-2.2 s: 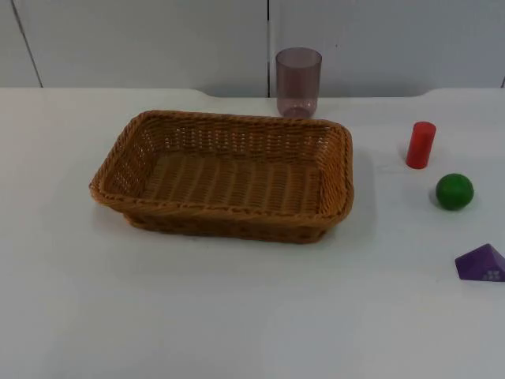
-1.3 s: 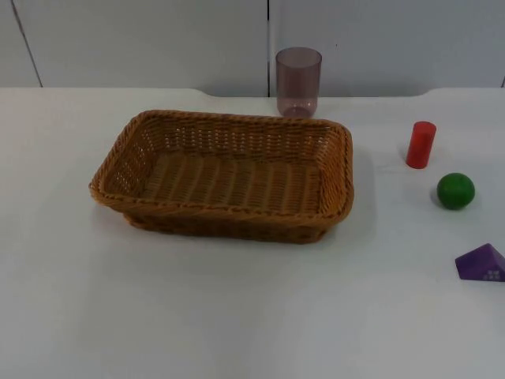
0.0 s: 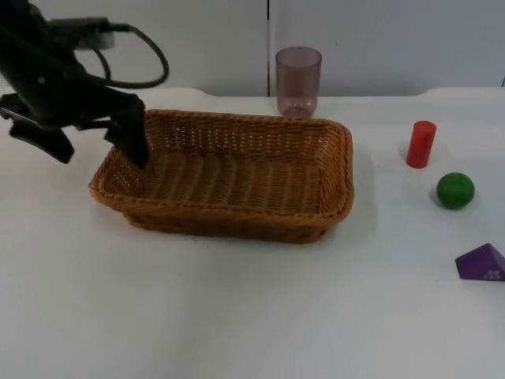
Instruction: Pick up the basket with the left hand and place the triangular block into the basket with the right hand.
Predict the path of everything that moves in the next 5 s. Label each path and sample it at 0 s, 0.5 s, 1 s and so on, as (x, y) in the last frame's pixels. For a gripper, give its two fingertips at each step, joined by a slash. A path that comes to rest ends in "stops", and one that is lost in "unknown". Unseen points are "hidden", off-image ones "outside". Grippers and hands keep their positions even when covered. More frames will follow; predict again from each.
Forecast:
brown wicker basket: (226, 176) (220, 182) (215, 188) (204, 219) (209, 231) (212, 233) (210, 231) stops
purple triangular block: (483, 265) (483, 265) (483, 265) (483, 265) (483, 265) (483, 265) (483, 265) (483, 265) (486, 257) (478, 223) (366, 198)
robot's left gripper: (90, 163)/(149, 164) (133, 195)/(167, 196) (138, 195)/(147, 194) (75, 230)/(85, 227) (82, 259)/(92, 256) (83, 257)/(93, 254) (82, 253)/(92, 250) (83, 257)/(93, 254) (82, 253)/(92, 250) stops
robot's right gripper: outside outside outside outside outside outside outside (477, 264)/(488, 222) (493, 277)/(496, 248) outside (458, 120)/(475, 108)

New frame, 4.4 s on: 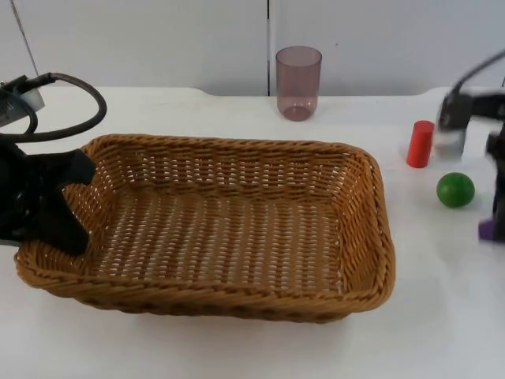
brown wicker basket: (208, 227) (208, 228) (208, 229) (215, 222) (223, 216) (231, 209) stops
purple triangular block: (500, 228) (388, 203) (276, 178) (273, 199) (270, 219) (267, 239) stops
robot's left gripper: (82, 253)/(92, 250) (82, 253)/(92, 250) (82, 253)/(92, 250) (82, 253)/(92, 250) (83, 243)/(93, 240) (124, 239)/(133, 235) (106, 244)/(154, 226) (2, 60)/(75, 39) outside outside outside
robot's right gripper: outside outside (271, 157)/(292, 141) (233, 256)/(268, 223) outside outside outside outside outside outside outside

